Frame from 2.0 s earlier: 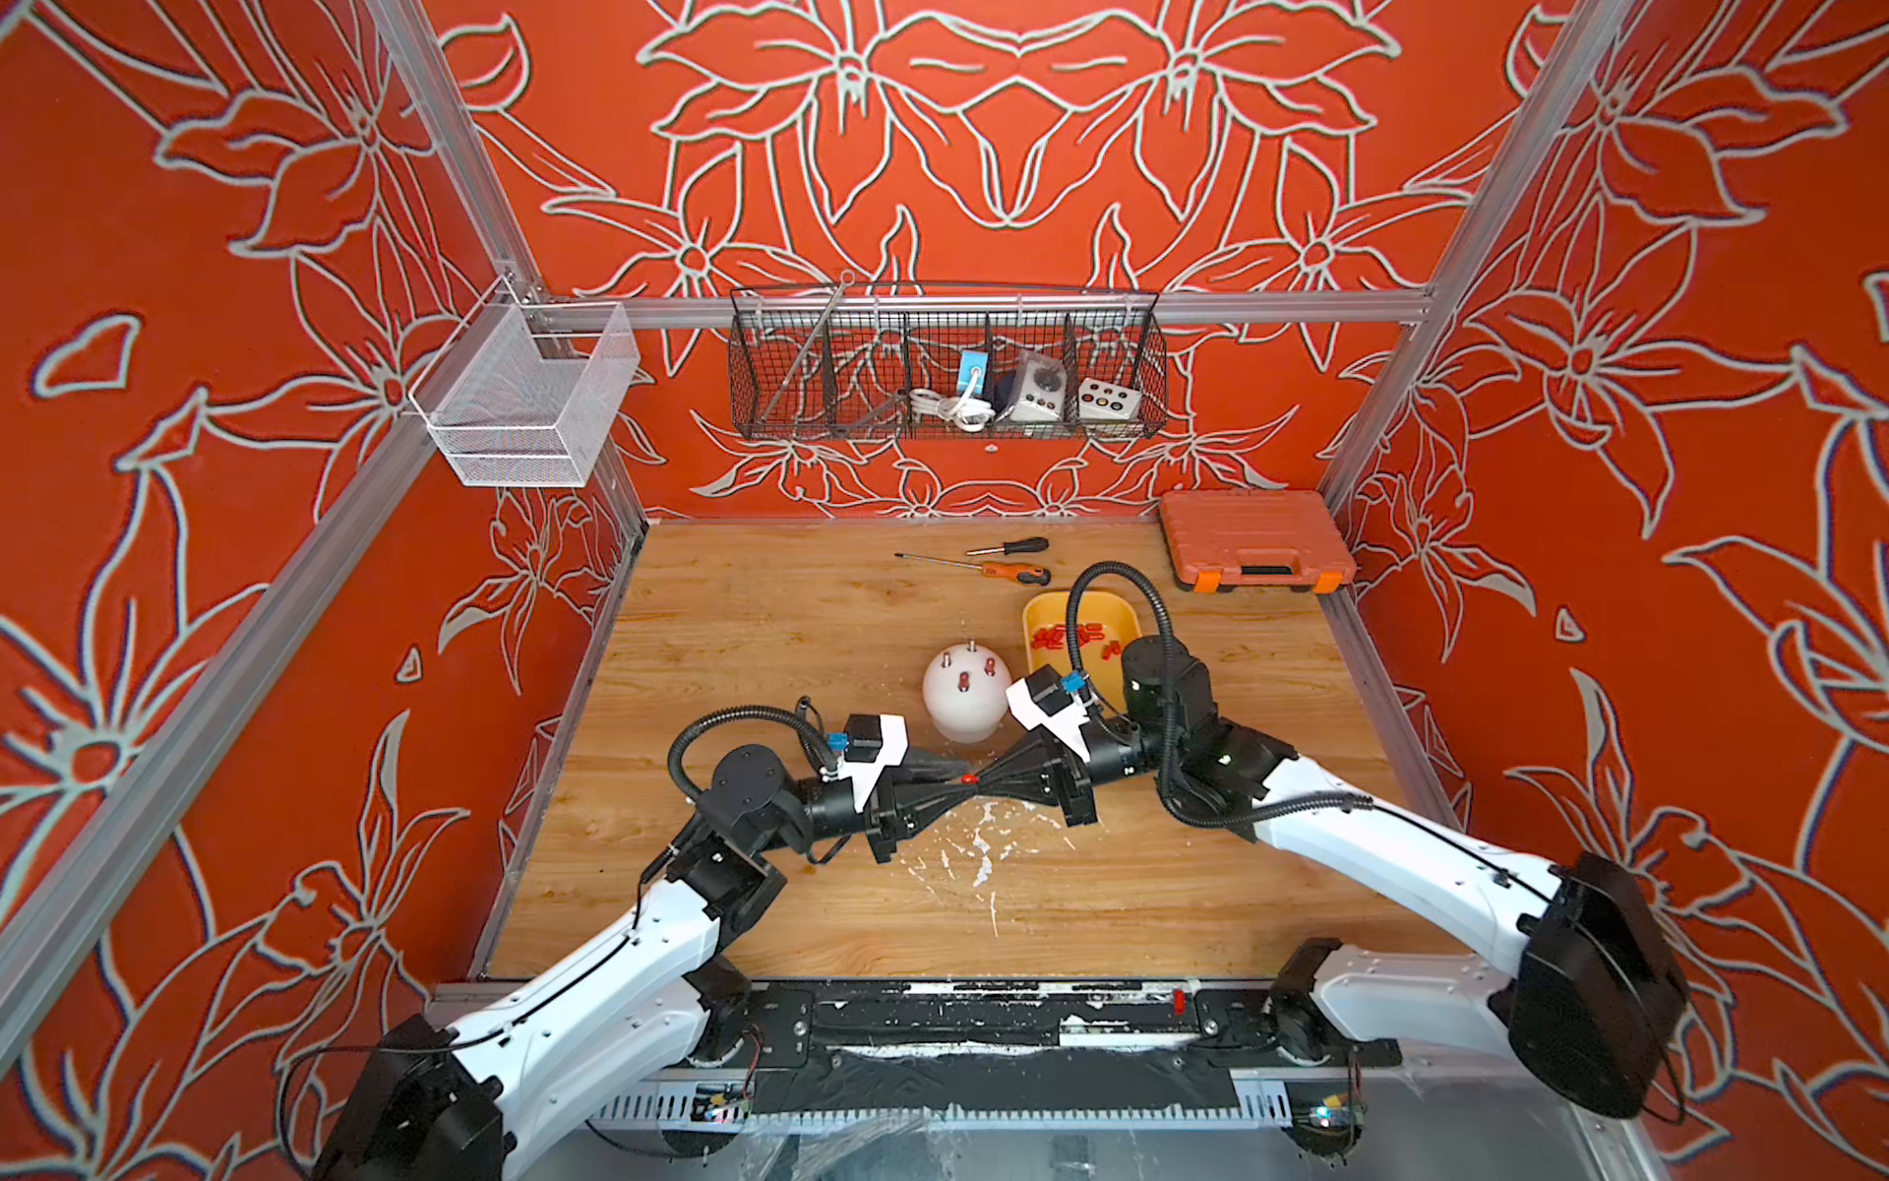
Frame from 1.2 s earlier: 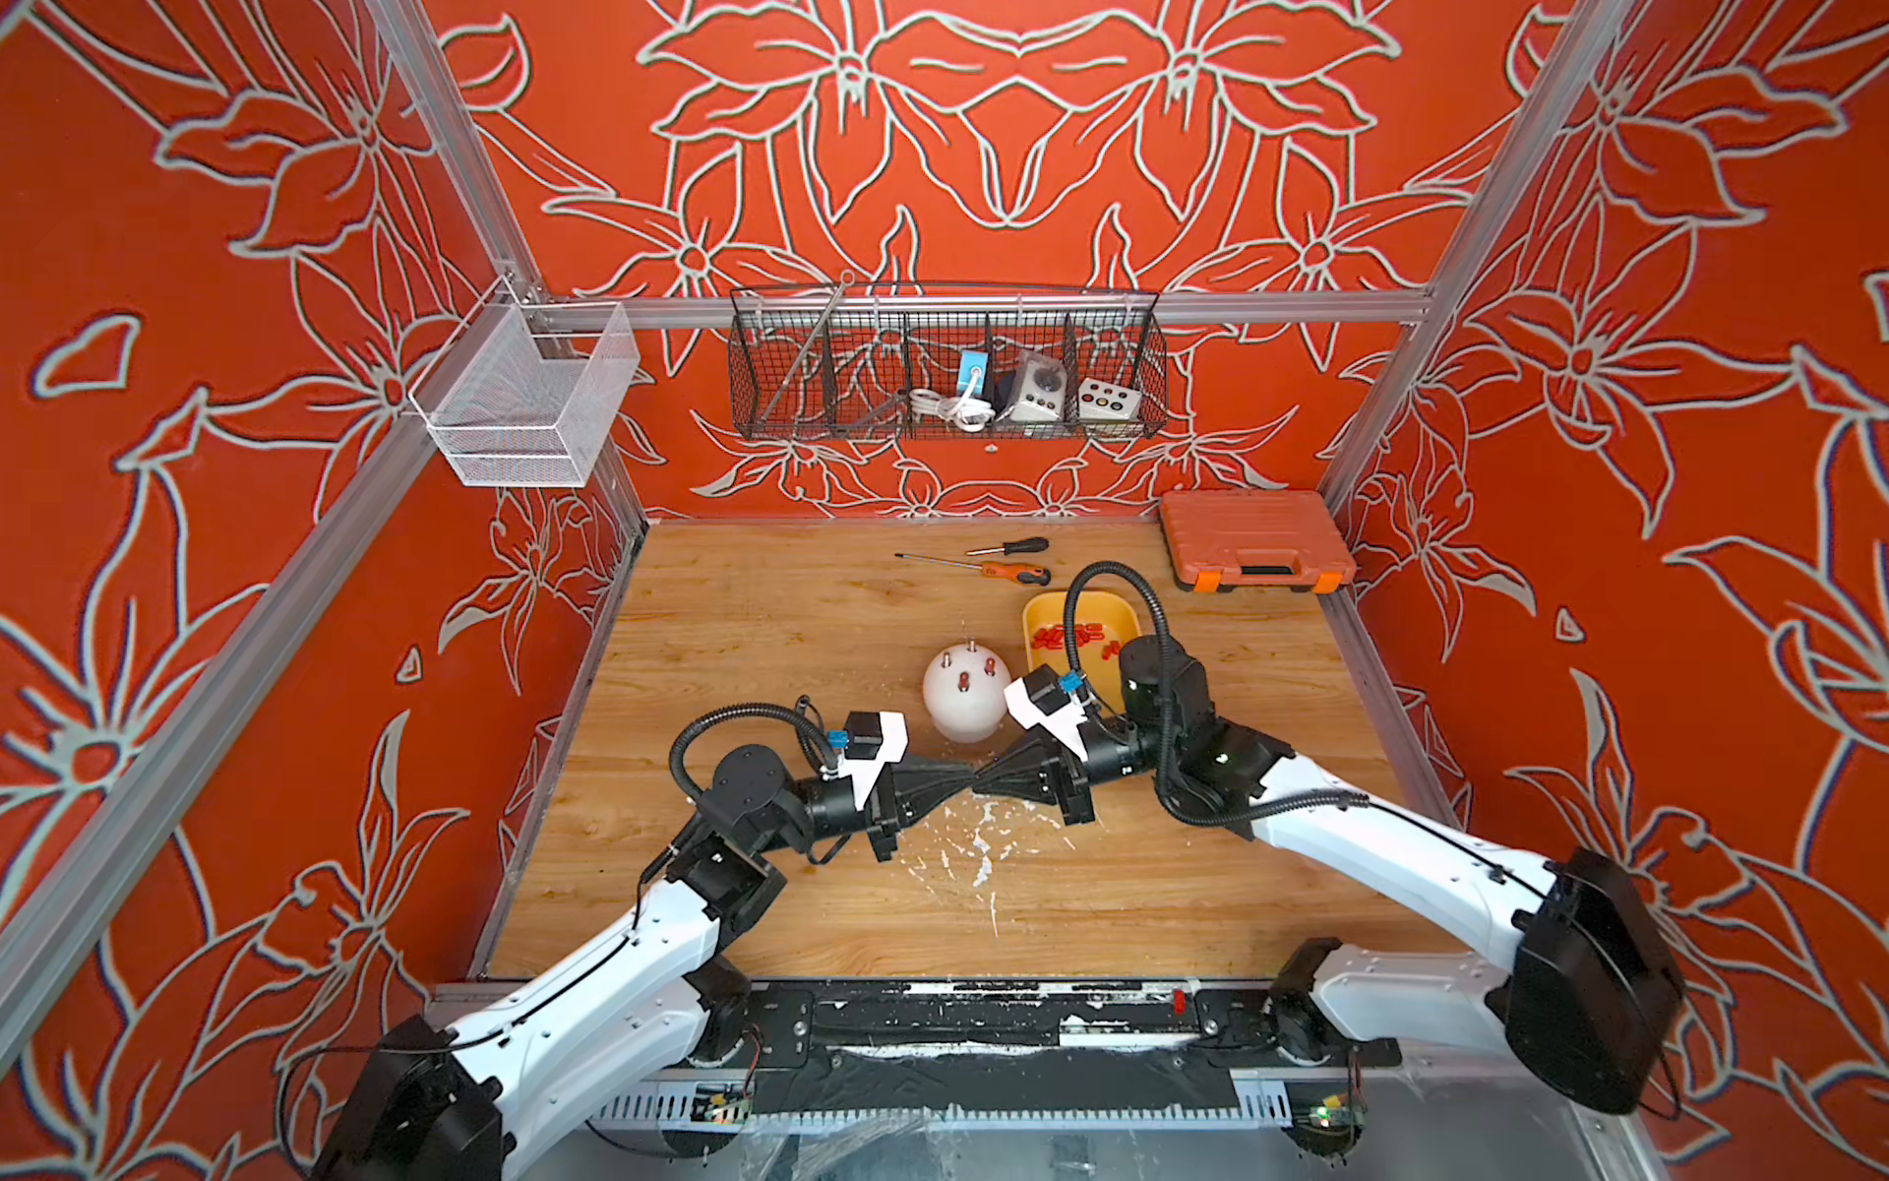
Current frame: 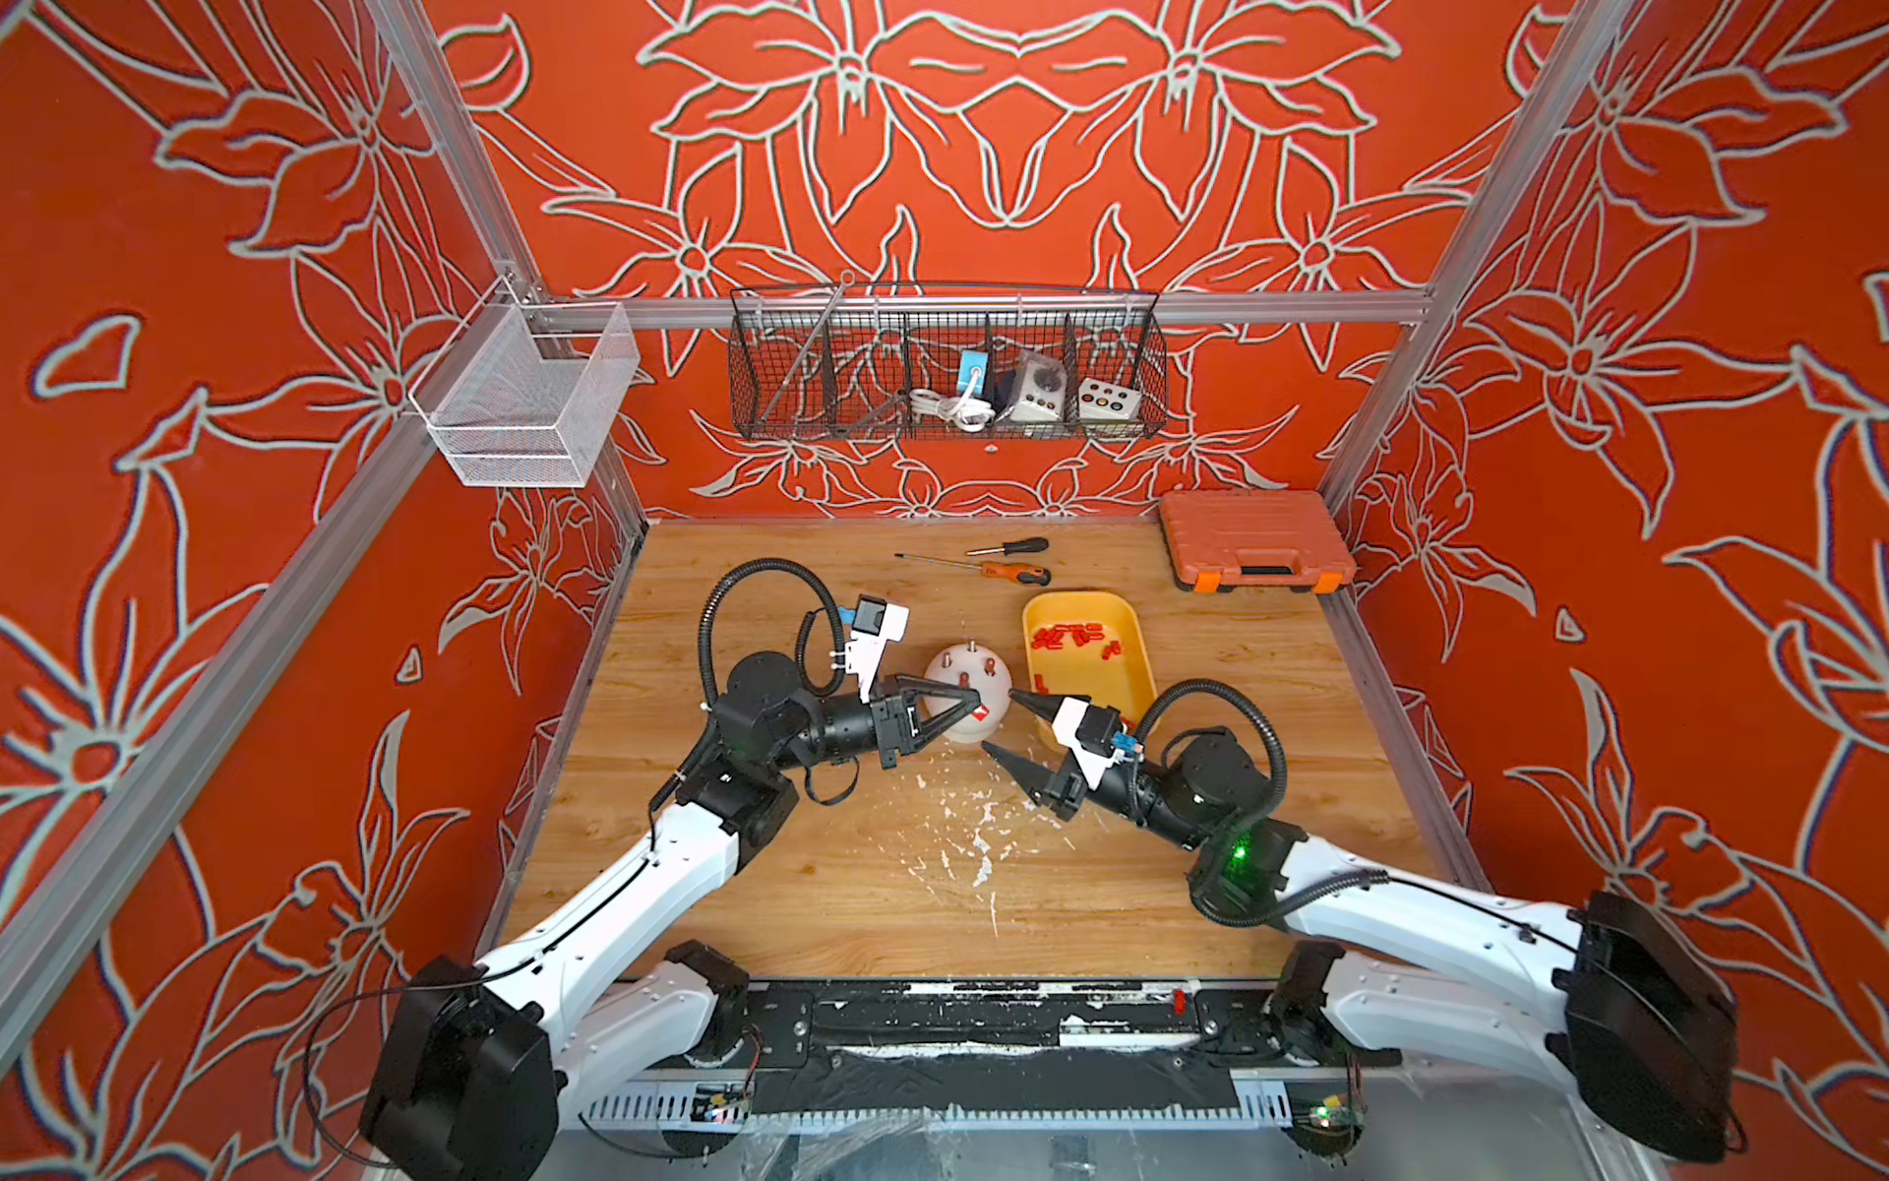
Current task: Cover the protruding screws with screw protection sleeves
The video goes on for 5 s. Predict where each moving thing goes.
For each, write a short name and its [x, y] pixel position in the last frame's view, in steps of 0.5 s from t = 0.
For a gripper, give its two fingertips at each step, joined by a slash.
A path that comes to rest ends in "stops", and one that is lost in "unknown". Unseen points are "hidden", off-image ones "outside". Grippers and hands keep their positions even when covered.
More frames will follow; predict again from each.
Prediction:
red screw sleeve: [980, 715] [980, 715] [979, 713] [977, 712] [975, 713] [966, 678] [953, 617] [950, 623] [945, 633] stops
left gripper: [980, 697]/[977, 706] [980, 697]/[977, 706] [979, 696]/[976, 706] [977, 694]/[974, 706] [973, 694]/[970, 706] [964, 660]/[961, 671] [953, 605]/[950, 614] [953, 611]/[950, 620] [948, 621]/[945, 630] stops
right gripper: [1009, 694]/[983, 744] [988, 700]/[972, 736] [983, 703]/[970, 730] [981, 701]/[967, 735] [978, 708]/[970, 724] [1025, 709]/[1004, 726] [1106, 704]/[1058, 736] stops

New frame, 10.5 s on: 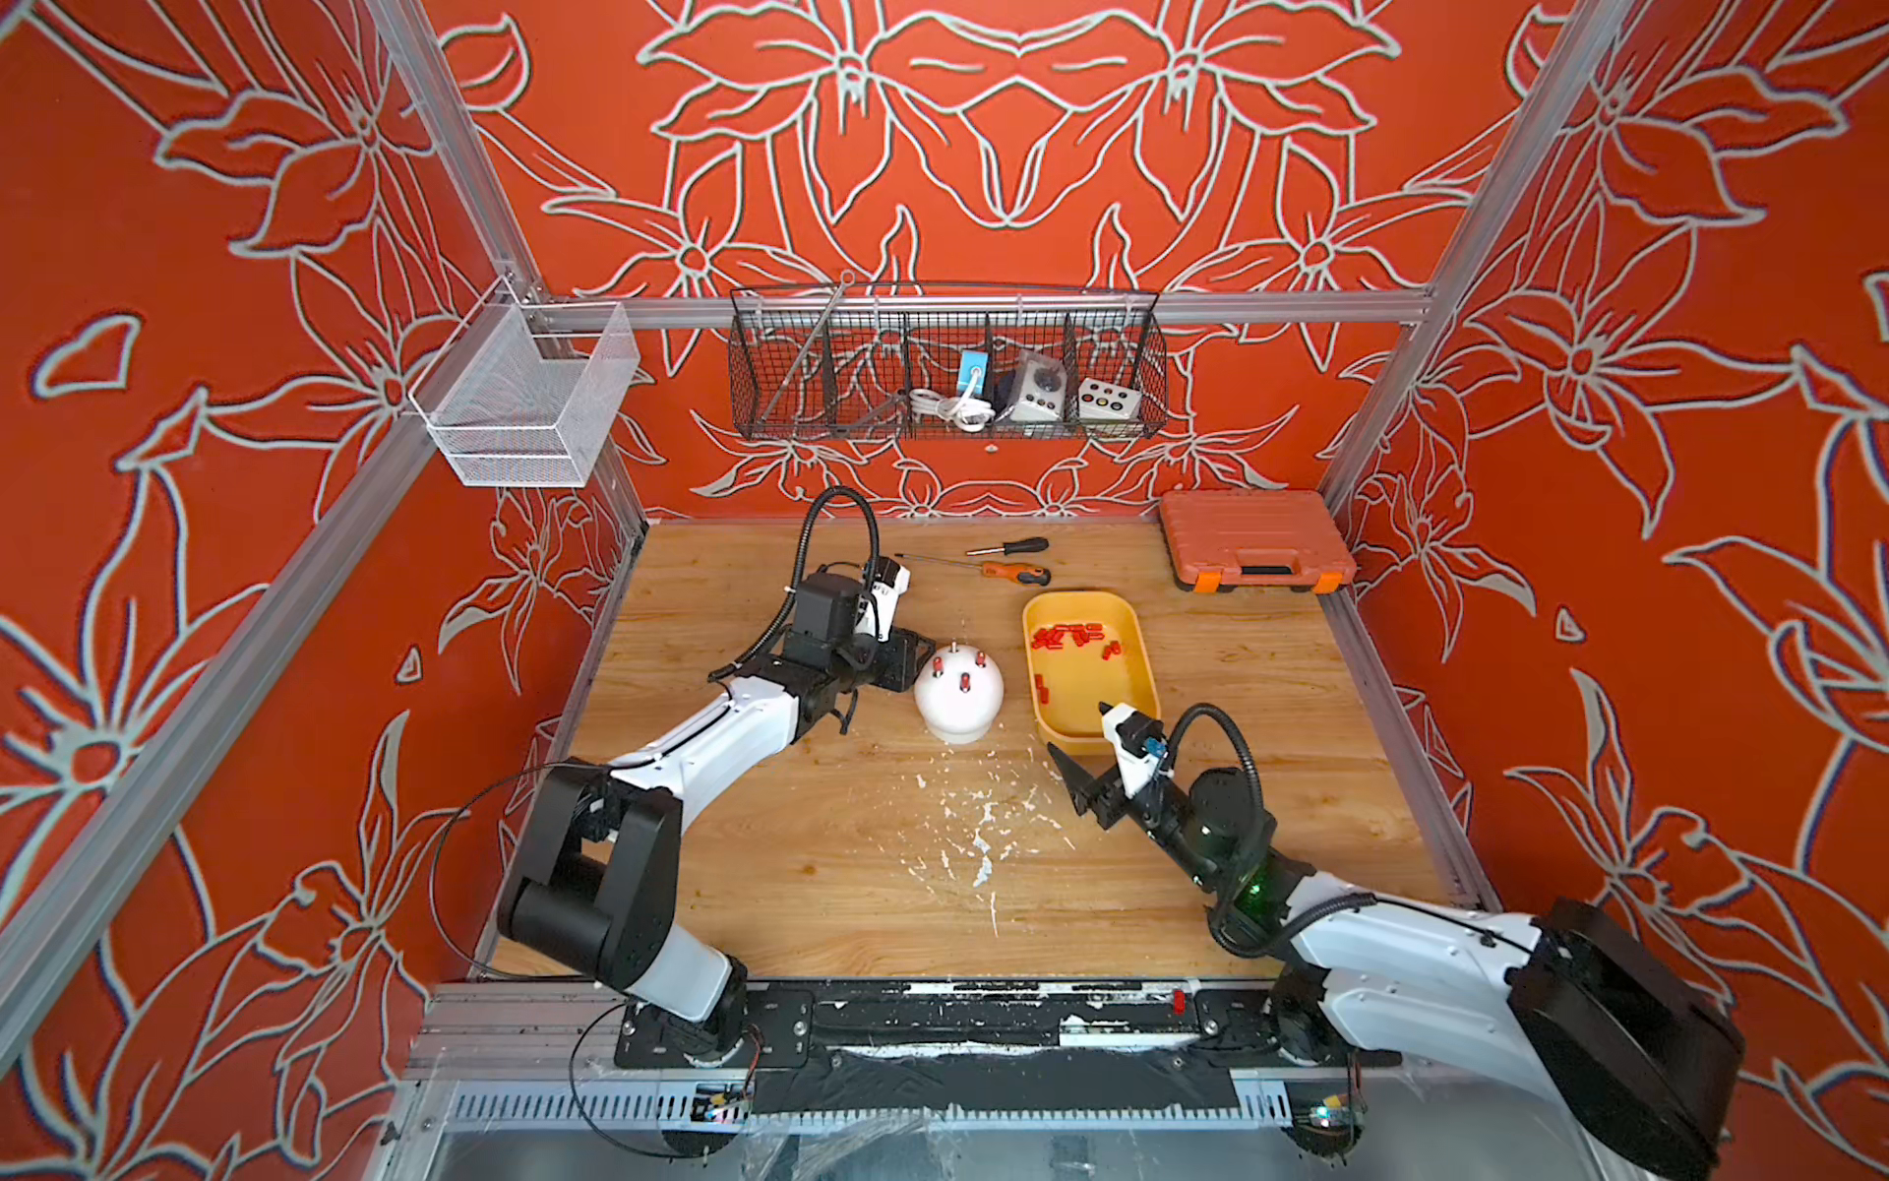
red screw sleeve: [1080, 632] [1080, 632] [1080, 632] [1080, 632] [1080, 632] [1080, 632] hidden hidden hidden [1071, 673] [1028, 704]
left gripper: [936, 644]/[930, 655] [939, 647]/[933, 658] [927, 640]/[920, 656] [909, 658]/[916, 674] [908, 710]/[939, 718] [904, 730]/[939, 749] [908, 729]/[943, 750] [909, 728]/[944, 749] [907, 727]/[943, 748] [901, 721]/[934, 740] [914, 704]/[939, 726]
right gripper: [1101, 703]/[1048, 744] [1106, 698]/[1052, 736] [1103, 652]/[1072, 681] [1096, 609]/[1097, 631] [1101, 627]/[1096, 651] [1085, 616]/[1082, 639] [1071, 614]/[1070, 638] [1064, 616]/[1064, 636] [1065, 621]/[1065, 635] [1069, 651]/[1069, 661] [1032, 701]/[1032, 712]

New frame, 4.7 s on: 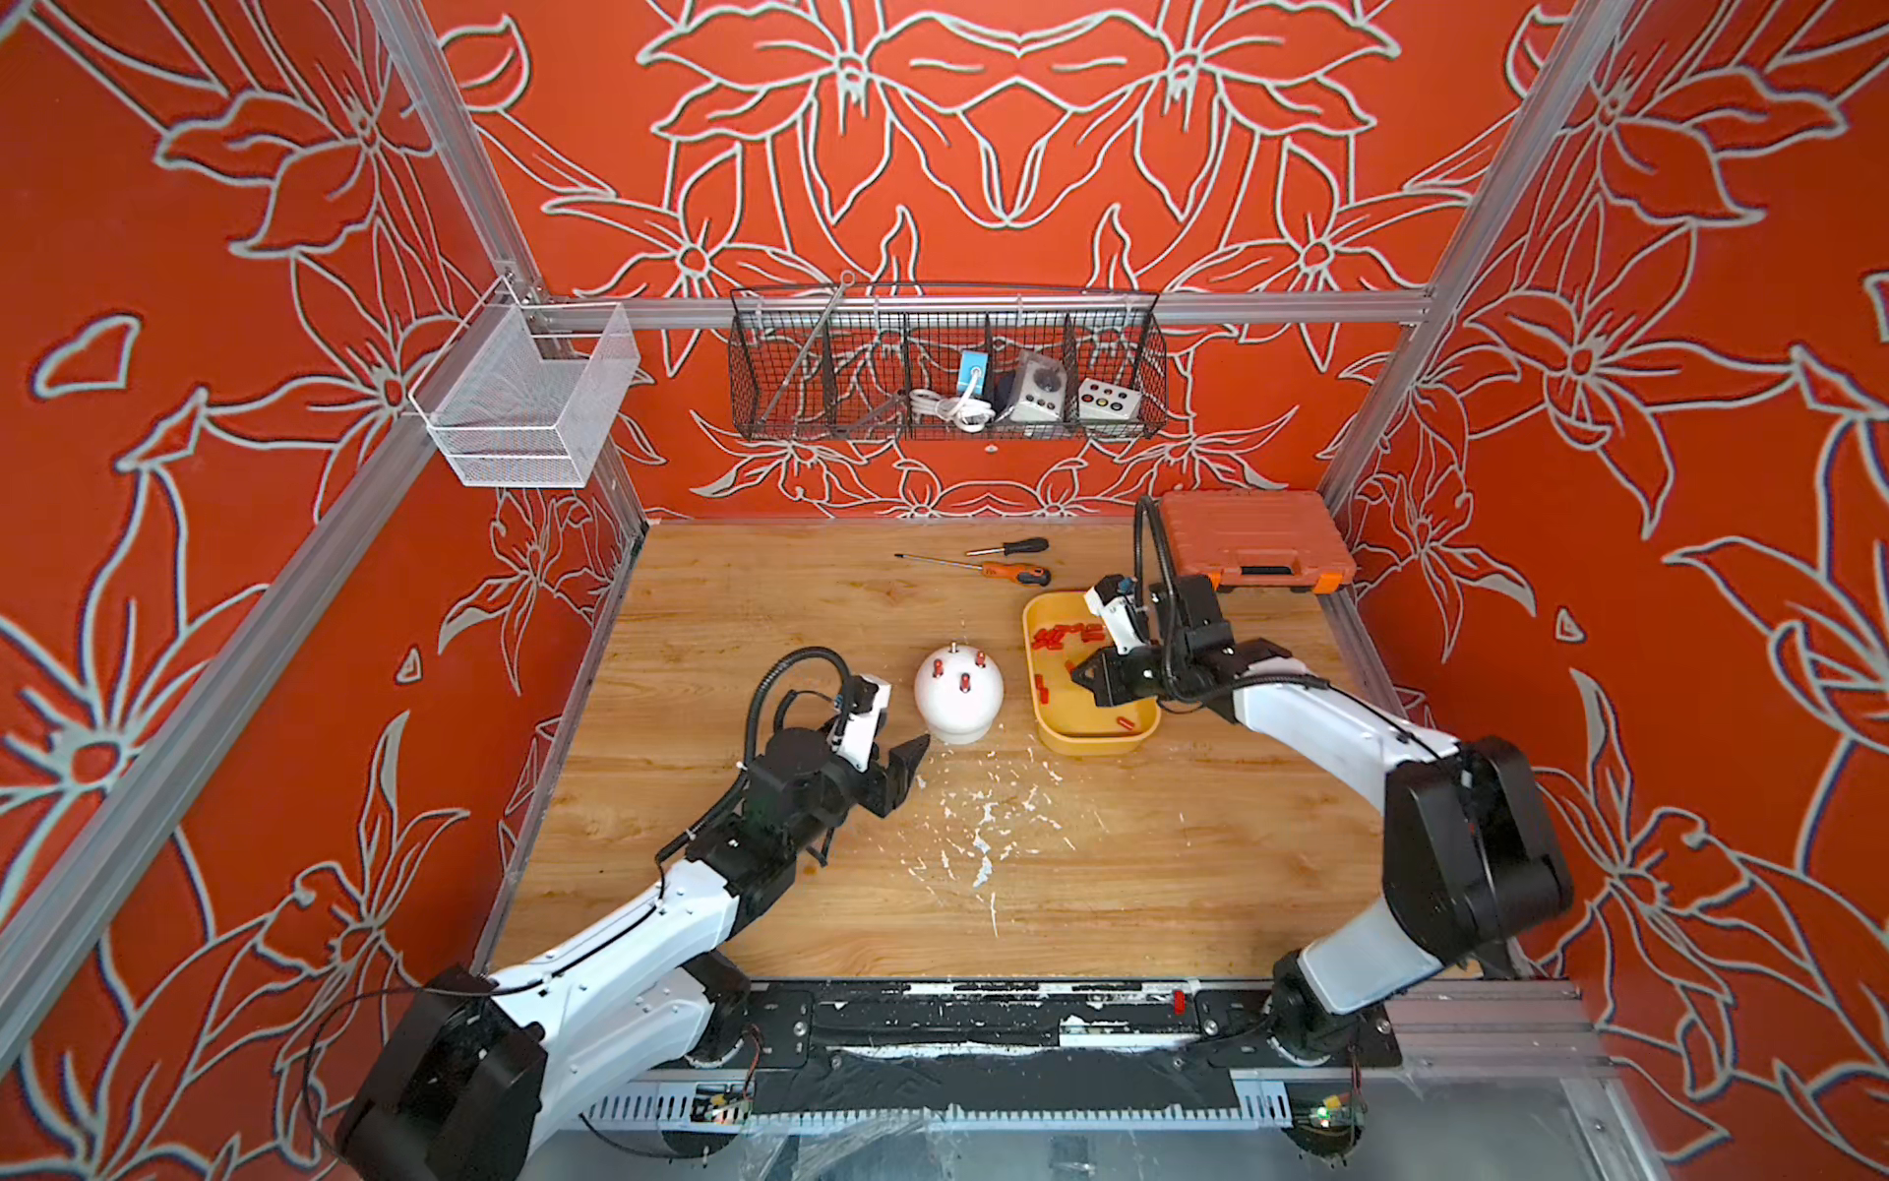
red screw sleeve: [1071, 673] [1003, 724] [991, 775] [980, 788] [978, 788] [977, 788] [956, 723] stops
left gripper: [897, 717]/[930, 735] [927, 701]/[946, 726] [965, 762]/[974, 804] [971, 768]/[980, 811] [974, 775]/[977, 801] [977, 782]/[974, 791] [953, 712]/[950, 723] stops
right gripper: [1071, 667]/[1071, 676] [1009, 724]/[1009, 736] [997, 772]/[997, 783] [986, 785]/[986, 797] [983, 784]/[981, 796] [980, 782]/[977, 794] [1006, 738]/[1001, 791] [1004, 707]/[990, 754] [988, 705]/[973, 744] [971, 710]/[961, 746] [968, 717]/[962, 732]

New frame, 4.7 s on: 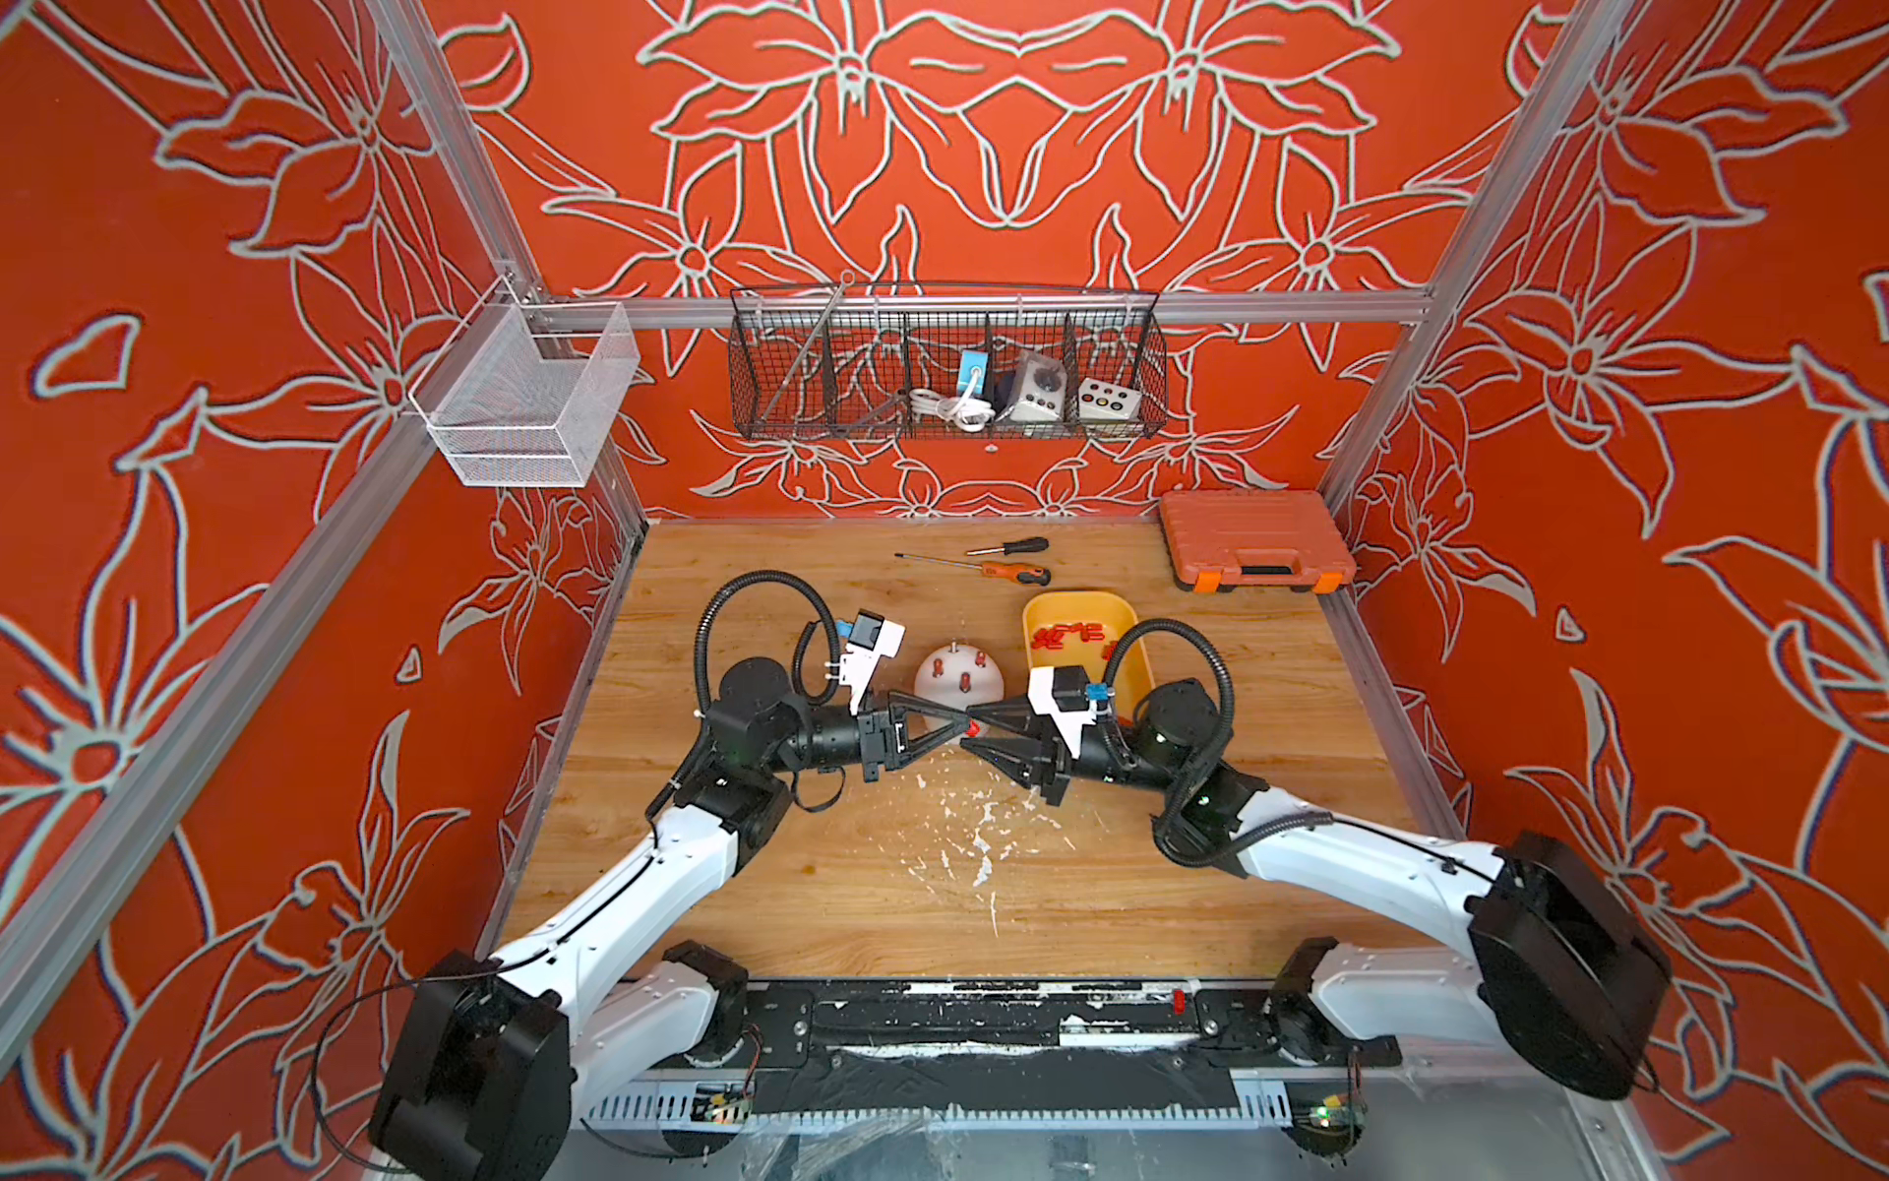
red screw sleeve: [974, 729] [973, 723] [976, 723] [972, 723] [964, 720] [945, 677] [941, 626] [953, 629] [953, 635] hidden hidden
left gripper: [971, 715]/[968, 723] [969, 713]/[966, 722] [970, 715]/[967, 723] [968, 714]/[965, 722] [964, 708]/[961, 717] [943, 664]/[940, 673] [942, 614]/[939, 623] [956, 617]/[953, 626] [957, 625]/[954, 634] stops
right gripper: [968, 709]/[959, 744] [970, 709]/[962, 733] [973, 699]/[962, 735] [970, 709]/[962, 734] [984, 720]/[976, 737] [1061, 718]/[1031, 752] [1109, 711]/[1057, 752] stops

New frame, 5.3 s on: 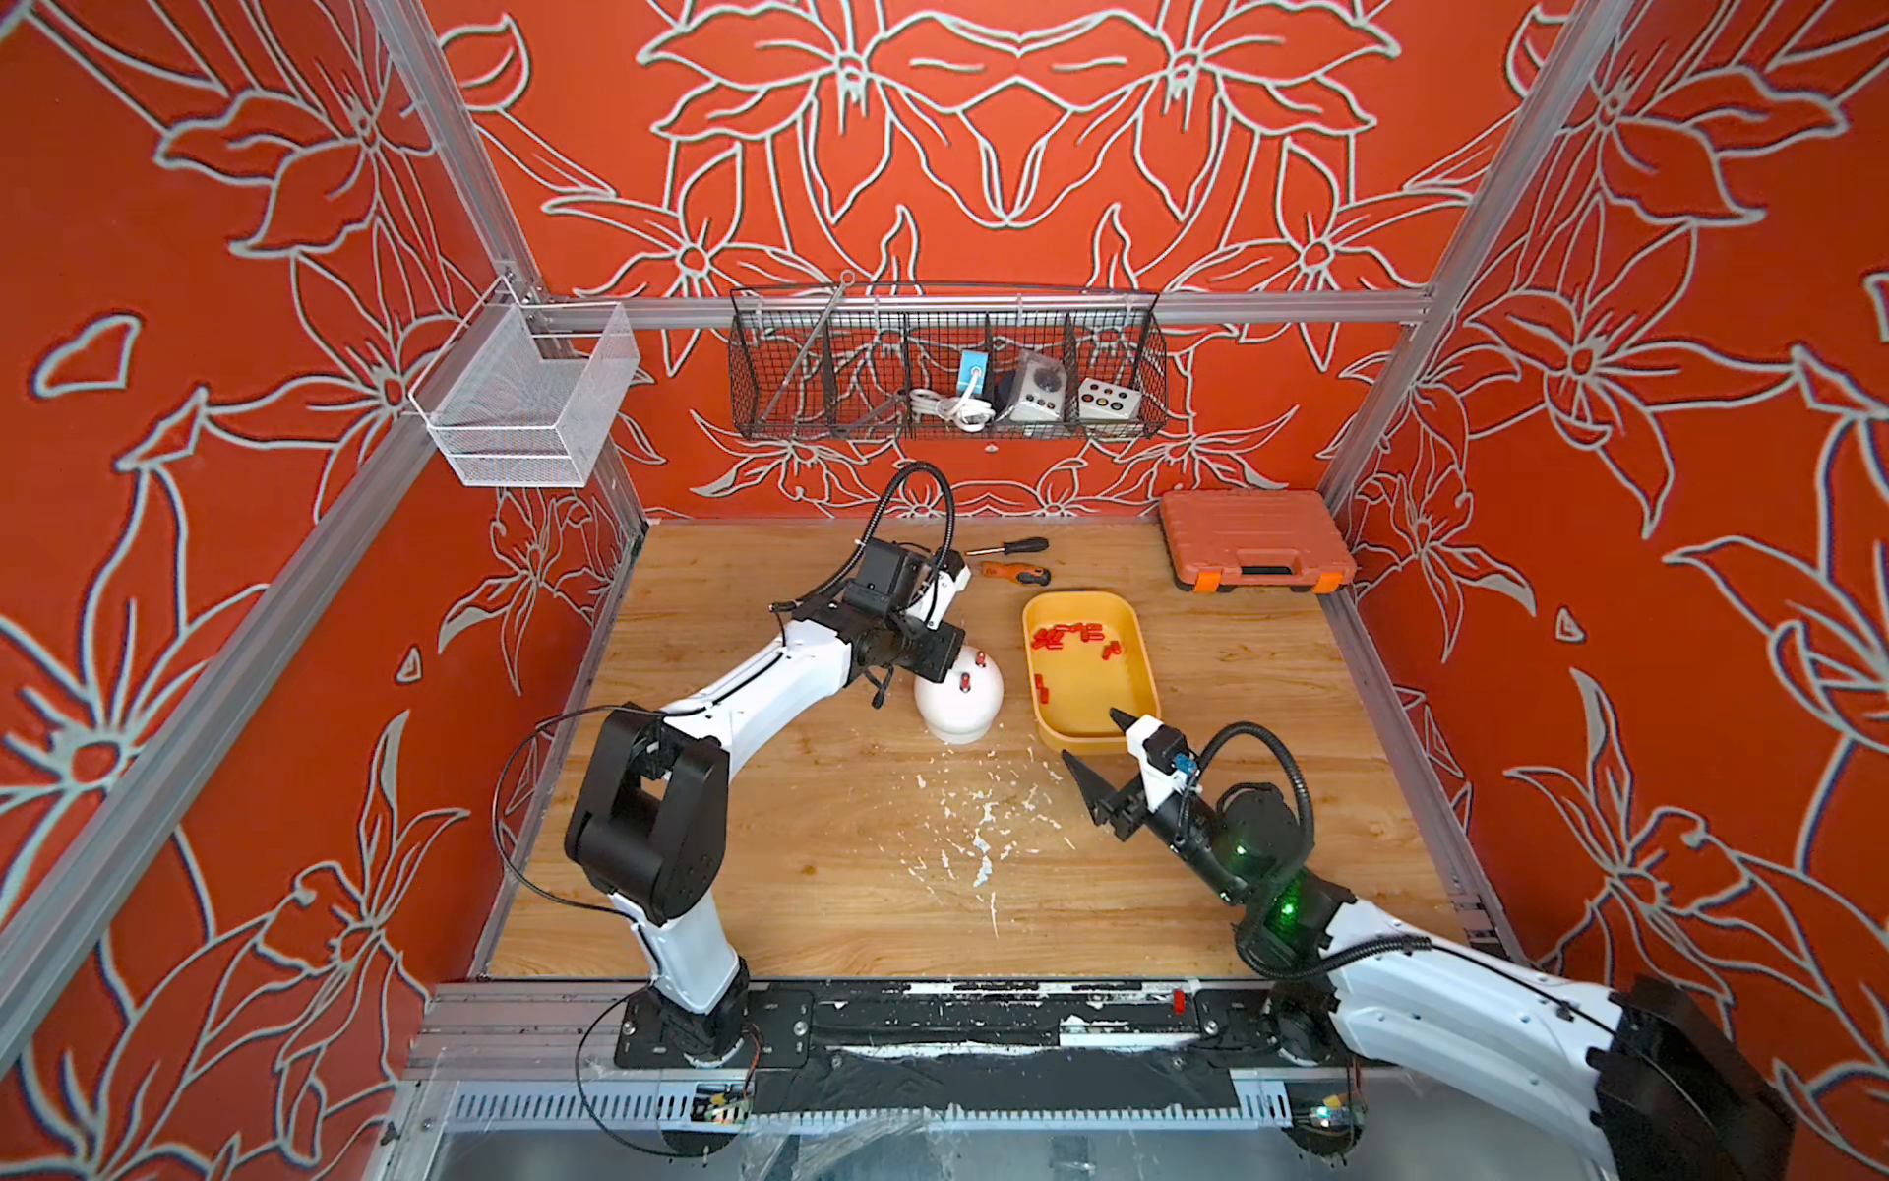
left gripper: [962, 638]/[956, 650] [952, 653]/[946, 664] [941, 658]/[935, 670] [927, 640]/[923, 651] stops

